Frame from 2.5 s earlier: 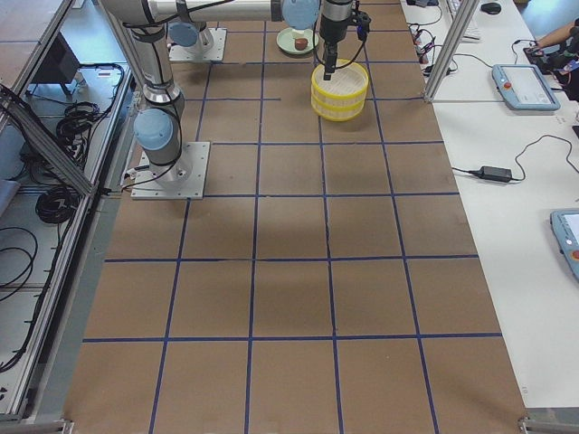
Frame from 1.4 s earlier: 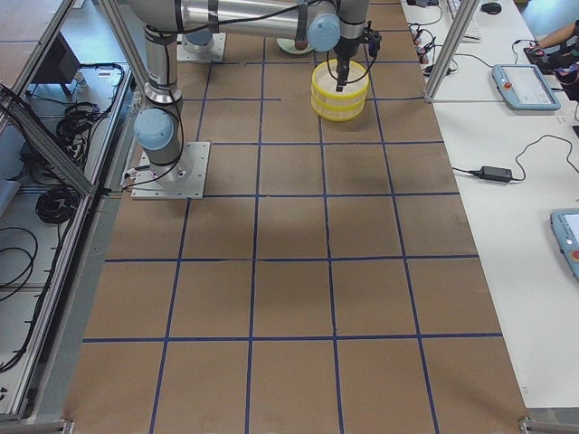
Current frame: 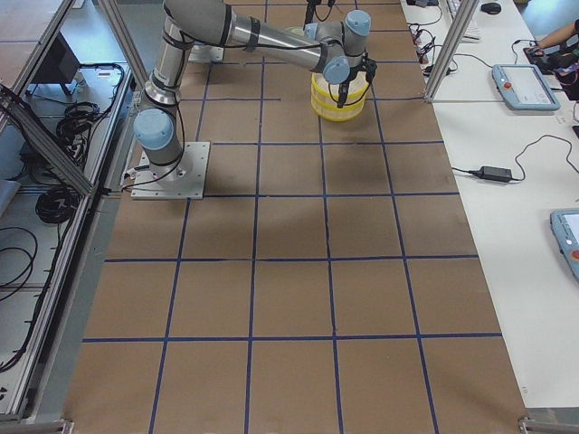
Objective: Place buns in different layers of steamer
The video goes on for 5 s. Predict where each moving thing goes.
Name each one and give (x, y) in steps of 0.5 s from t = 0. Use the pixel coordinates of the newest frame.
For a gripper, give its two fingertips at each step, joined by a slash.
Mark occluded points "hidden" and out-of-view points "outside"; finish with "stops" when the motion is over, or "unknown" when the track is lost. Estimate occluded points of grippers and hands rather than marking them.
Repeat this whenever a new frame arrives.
yellow steamer layer: (339, 85) (340, 83) (341, 81) (345, 82) (354, 91) (351, 102) (347, 112) (347, 112) (349, 99) (352, 86) (350, 82)
robot's left gripper: (306, 21)/(305, 30) (306, 25)/(304, 33) (302, 30)/(301, 37) (300, 34)/(300, 36) (309, 20)/(309, 21) (328, 26)/(328, 27) (347, 66)/(347, 67) (349, 73)/(351, 78) (348, 50)/(347, 61) (327, 30)/(327, 41) (312, 25)/(312, 34)
robot's right gripper: (341, 92)/(340, 107) (340, 98)/(340, 104) (340, 97)/(339, 98) (346, 96)/(346, 97) (354, 108)/(354, 110) (355, 126)/(355, 128) (351, 133)/(352, 134) (350, 133)/(351, 135) (351, 121)/(351, 123) (347, 101)/(347, 103) (344, 93)/(343, 95)

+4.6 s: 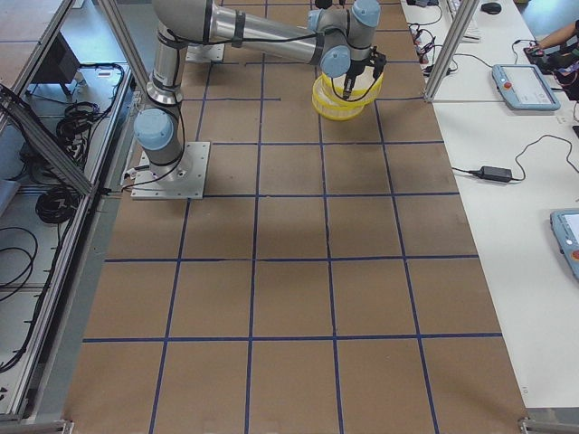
yellow steamer layer: (353, 82) (349, 82) (344, 82) (340, 82) stops
robot's left gripper: (323, 25)/(323, 36) (309, 28)/(309, 37) (307, 36)/(308, 44) (305, 40)/(306, 46) (307, 41)/(307, 42) (312, 35)/(312, 36) (319, 32)/(320, 33) (327, 40)/(328, 40) (337, 51)/(338, 51) (341, 51)/(349, 50) (341, 32)/(343, 39)
robot's right gripper: (346, 96)/(346, 98) (343, 95)/(342, 96) (339, 96)/(338, 98) (335, 95)/(335, 96) (336, 95)/(335, 96) (336, 97)/(336, 98) (335, 99)/(335, 100) (338, 94)/(336, 101) (348, 82)/(345, 100) (342, 66)/(340, 85) (331, 58)/(330, 76)

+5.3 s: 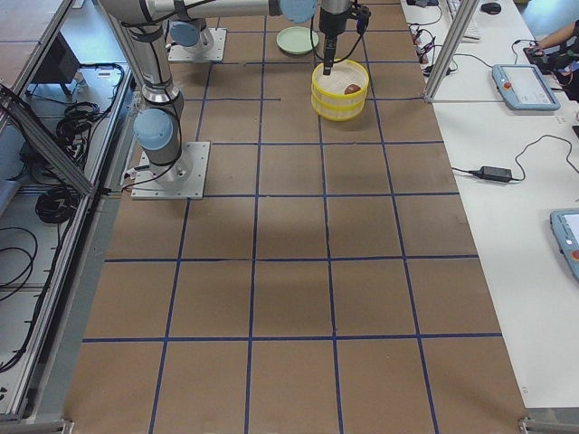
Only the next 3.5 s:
robot's left gripper: (332, 11)/(332, 19) outside outside outside outside outside outside outside/(297, 1)
robot's right gripper: (329, 57)/(327, 74) (323, 56)/(320, 73) (315, 49)/(316, 67) (314, 49)/(315, 67) (314, 50)/(314, 68) (315, 49)/(315, 68) (319, 48)/(320, 67) (319, 48)/(320, 67)

